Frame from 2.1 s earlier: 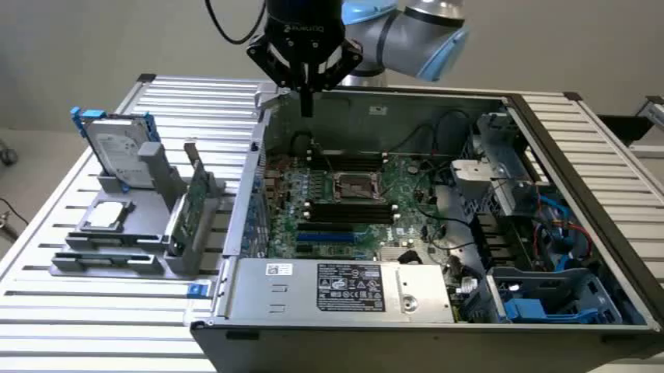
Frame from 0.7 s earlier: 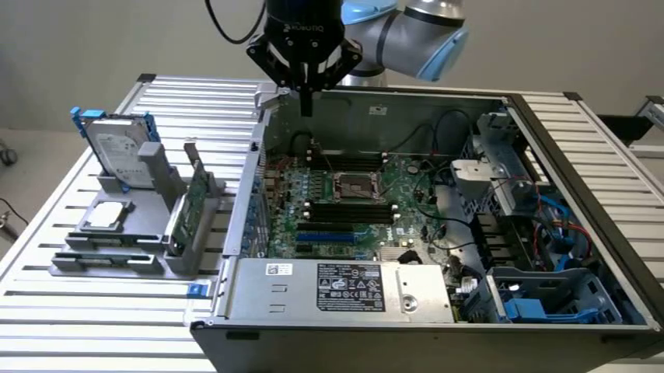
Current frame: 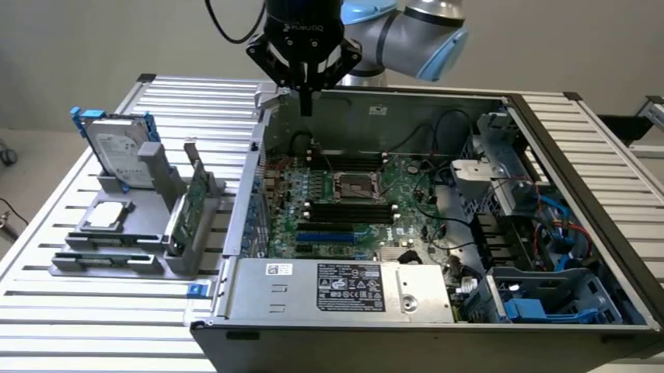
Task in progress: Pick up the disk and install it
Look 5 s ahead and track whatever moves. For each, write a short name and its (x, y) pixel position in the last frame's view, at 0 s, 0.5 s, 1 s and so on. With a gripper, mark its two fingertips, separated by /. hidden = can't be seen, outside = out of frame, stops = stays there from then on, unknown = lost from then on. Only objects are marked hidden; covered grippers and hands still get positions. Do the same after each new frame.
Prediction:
gripper: (309, 117)/(309, 117) (309, 117)/(309, 117) (309, 117)/(309, 117) (307, 114)/(306, 114) (294, 110)/(294, 110) (277, 108)/(277, 108) (261, 105)/(260, 105) (245, 103)/(244, 103) (229, 100)/(228, 100) (213, 97)/(213, 97) (198, 95)/(197, 95)

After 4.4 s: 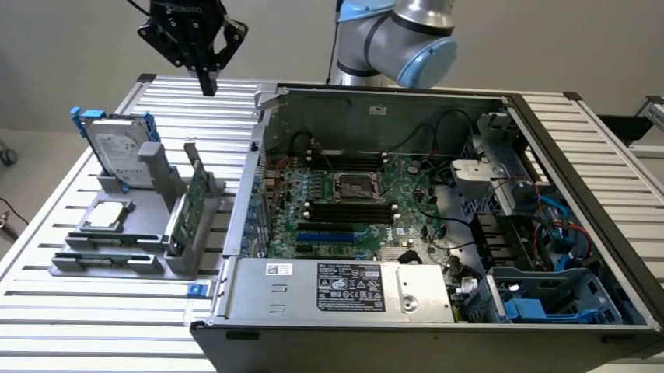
gripper: (216, 98)/(216, 98) (201, 96)/(200, 96) (186, 95)/(185, 95) (171, 95)/(171, 95) (156, 96)/(156, 96) (142, 97)/(142, 97) (128, 97)/(127, 97) (112, 97)/(112, 97) (97, 96)/(97, 96) (91, 97)/(91, 96) (91, 97)/(90, 97)

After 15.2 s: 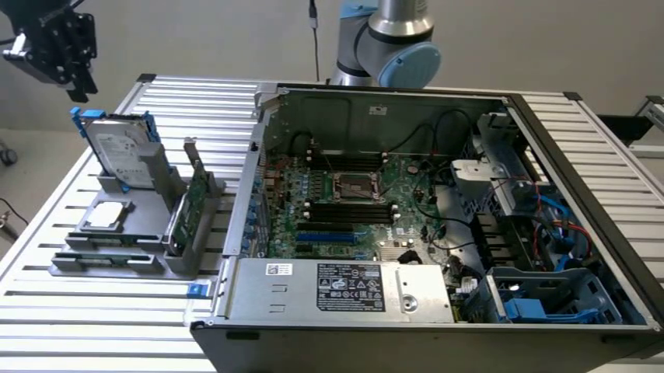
gripper: (92, 99)/(87, 104) (95, 96)/(83, 109) (98, 100)/(84, 115) (100, 105)/(87, 120) (102, 109)/(90, 125) (103, 114)/(92, 130) (105, 119)/(94, 135) (107, 123)/(97, 139) (109, 128)/(100, 143) stops

